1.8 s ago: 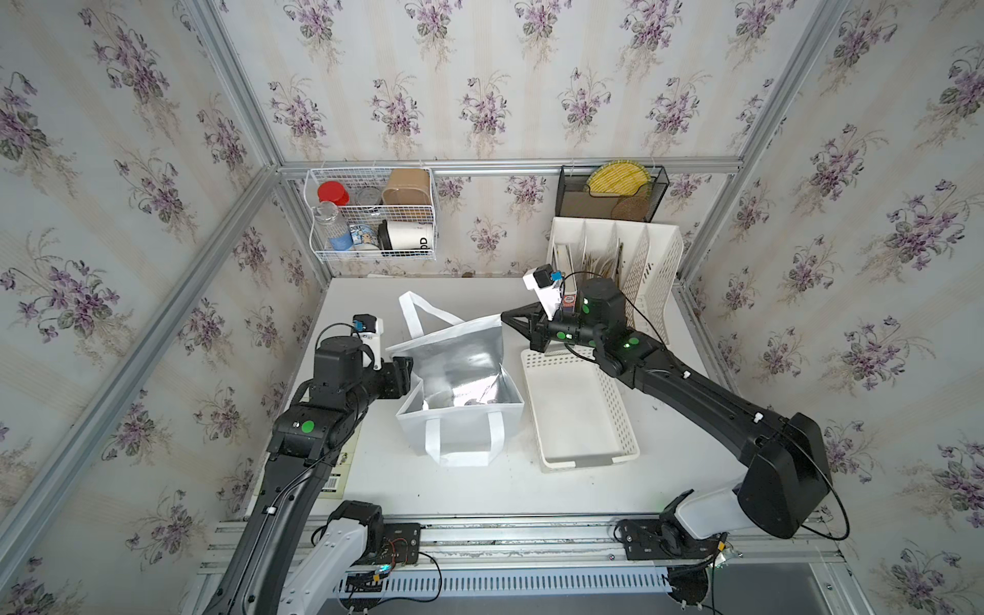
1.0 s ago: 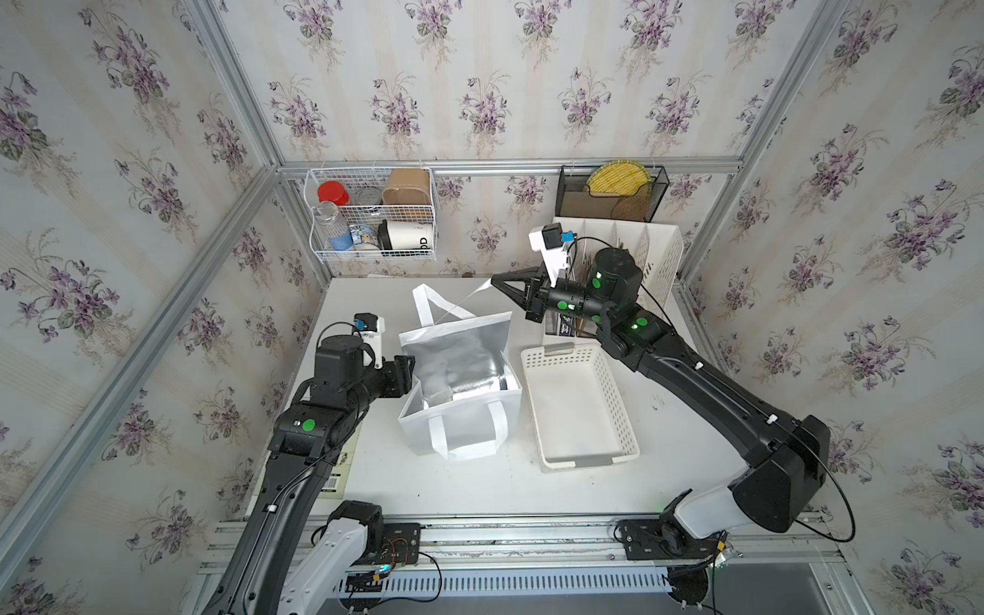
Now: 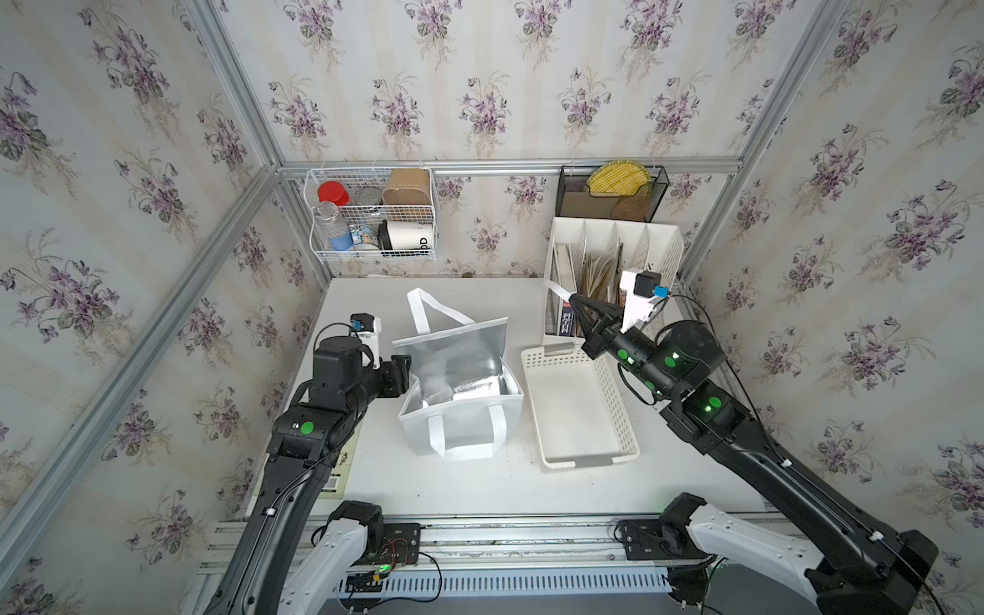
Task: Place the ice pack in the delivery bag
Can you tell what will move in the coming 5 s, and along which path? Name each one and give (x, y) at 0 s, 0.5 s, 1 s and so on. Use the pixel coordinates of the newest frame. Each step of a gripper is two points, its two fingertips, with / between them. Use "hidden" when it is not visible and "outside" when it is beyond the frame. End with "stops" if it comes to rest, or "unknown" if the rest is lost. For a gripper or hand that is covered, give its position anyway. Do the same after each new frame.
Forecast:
white paper strip: (558, 291) (581, 364) (587, 399) (587, 394) (587, 394) (587, 394) hidden hidden hidden hidden hidden
robot's left gripper: (381, 360)/(409, 359) (378, 360)/(406, 358) (377, 360)/(406, 358) (374, 360)/(403, 358) (372, 360)/(401, 358) (371, 362)/(400, 360) (374, 362)/(403, 360) (380, 361)/(408, 361) (392, 361)/(420, 365) (411, 382)/(435, 387) (423, 391)/(444, 396)
robot's right gripper: (570, 297)/(571, 297) (596, 381)/(597, 381) (603, 411)/(604, 411) (598, 398)/(617, 404) (583, 393)/(607, 390) (529, 422)/(540, 395) (506, 405)/(516, 384) (487, 395)/(497, 379) (489, 385)/(497, 375) (495, 369)/(499, 363) (495, 361)/(498, 357)

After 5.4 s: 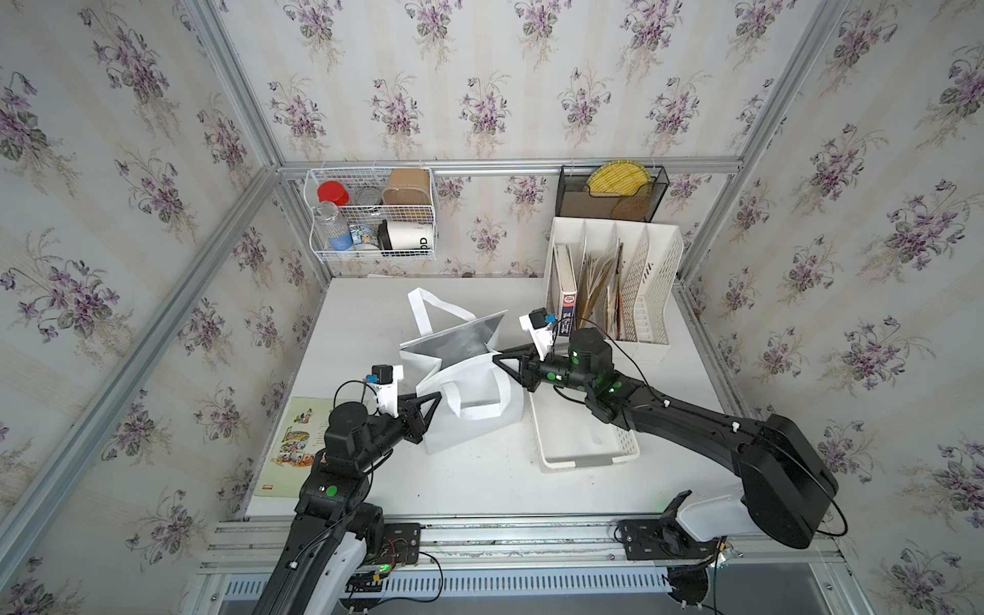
robot's right gripper: (494, 358)/(497, 354) (493, 345)/(505, 339) (510, 344)/(529, 344) (491, 345)/(508, 355) (452, 350)/(463, 359) (441, 339)/(448, 347) (441, 340)/(448, 347) (443, 345)/(444, 346) (443, 352)/(444, 353) (447, 363)/(448, 364) (446, 367)/(448, 369)

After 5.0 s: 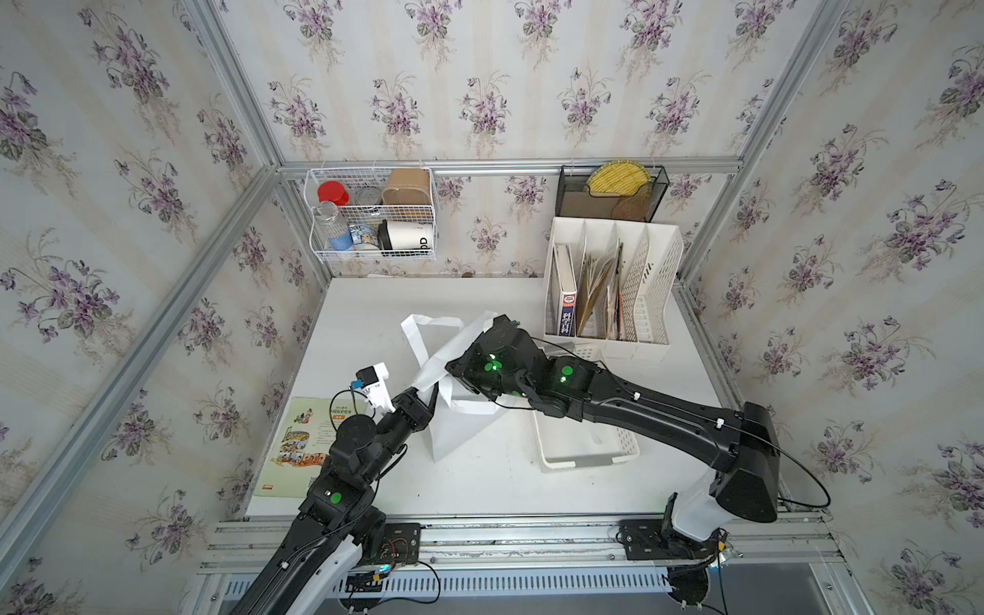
robot's left gripper: (431, 383)/(438, 379) (432, 386)/(439, 382) (426, 399)/(439, 394) (423, 402)/(434, 397) (425, 396)/(435, 391) (426, 395)/(435, 390) (425, 394)/(433, 389) (424, 393)/(433, 387) (420, 399)/(430, 393) (410, 402)/(420, 396) (407, 396)/(422, 384)

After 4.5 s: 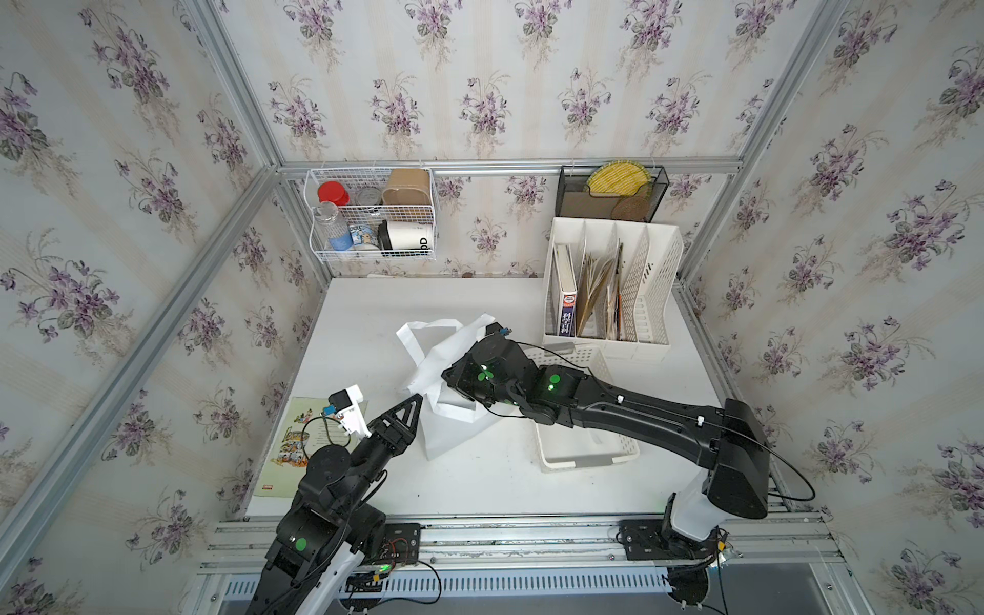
robot's left gripper: (410, 402)/(420, 396) (407, 396)/(422, 384) (413, 385)/(421, 374) (417, 379)/(419, 375) (417, 377)/(419, 375) (417, 377)/(419, 375) (417, 376)/(419, 374) (420, 375)/(422, 372) (426, 379)/(433, 371) (416, 395)/(432, 390) (429, 402)/(448, 406)
robot's right gripper: (443, 375)/(445, 375) (444, 375)/(445, 376) (444, 375)/(445, 375) (445, 375)/(447, 375) (453, 381)/(465, 388) (457, 395)/(471, 398) (482, 392)/(497, 395) (490, 397)/(510, 397) (509, 394)/(543, 384) (524, 374)/(551, 364) (509, 357)/(517, 352)

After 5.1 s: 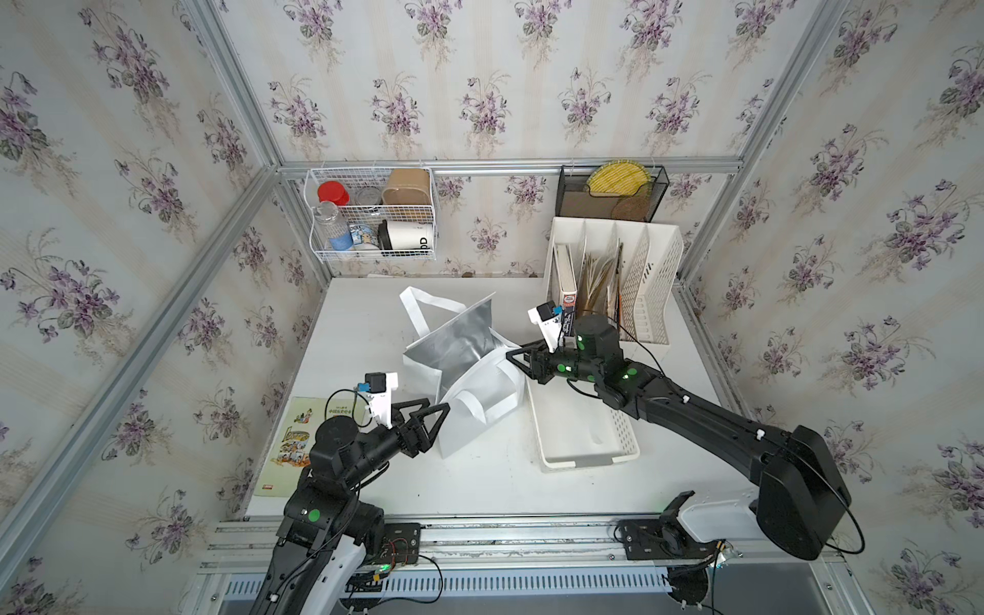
robot's right gripper: (507, 355)/(514, 351) (508, 343)/(512, 342) (510, 340)/(522, 340) (510, 340)/(525, 340) (461, 388)/(476, 384) (461, 397)/(468, 396) (466, 402)/(469, 401) (471, 388)/(491, 388) (476, 337)/(497, 348) (433, 328)/(447, 341) (434, 324)/(445, 335)

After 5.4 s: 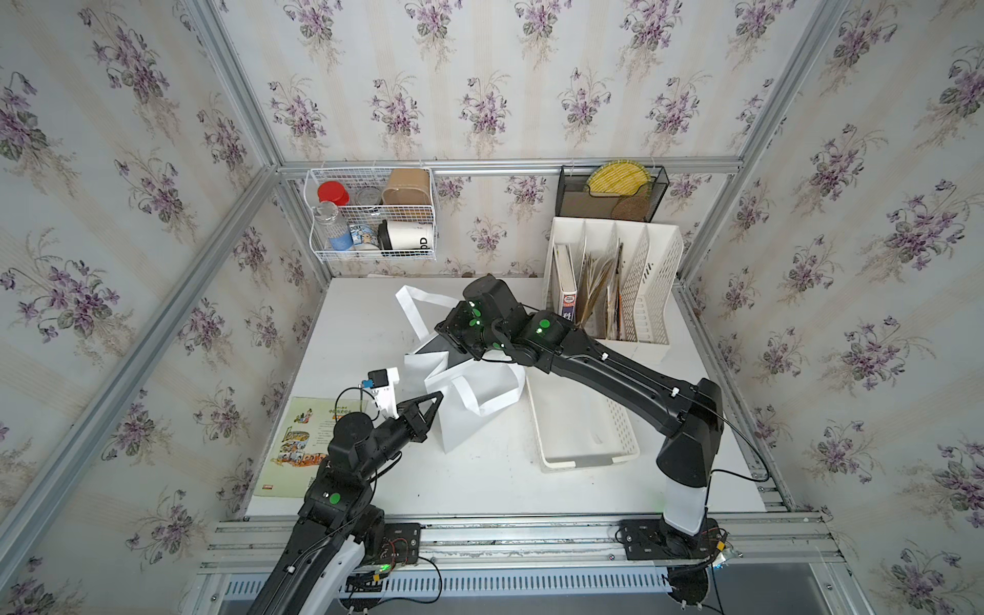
robot's left gripper: (441, 395)/(442, 395) (438, 393)/(445, 393) (440, 388)/(448, 387) (442, 381)/(443, 380) (439, 380)/(440, 380) (438, 380)/(439, 380) (440, 382)/(441, 382) (435, 391)/(439, 389) (417, 394)/(426, 390) (424, 384)/(435, 378) (433, 378)/(434, 377)
robot's right gripper: (437, 326)/(441, 331) (440, 330)/(441, 331) (442, 334)/(444, 336) (449, 343)/(450, 344) (454, 356)/(455, 357) (452, 361)/(453, 362) stops

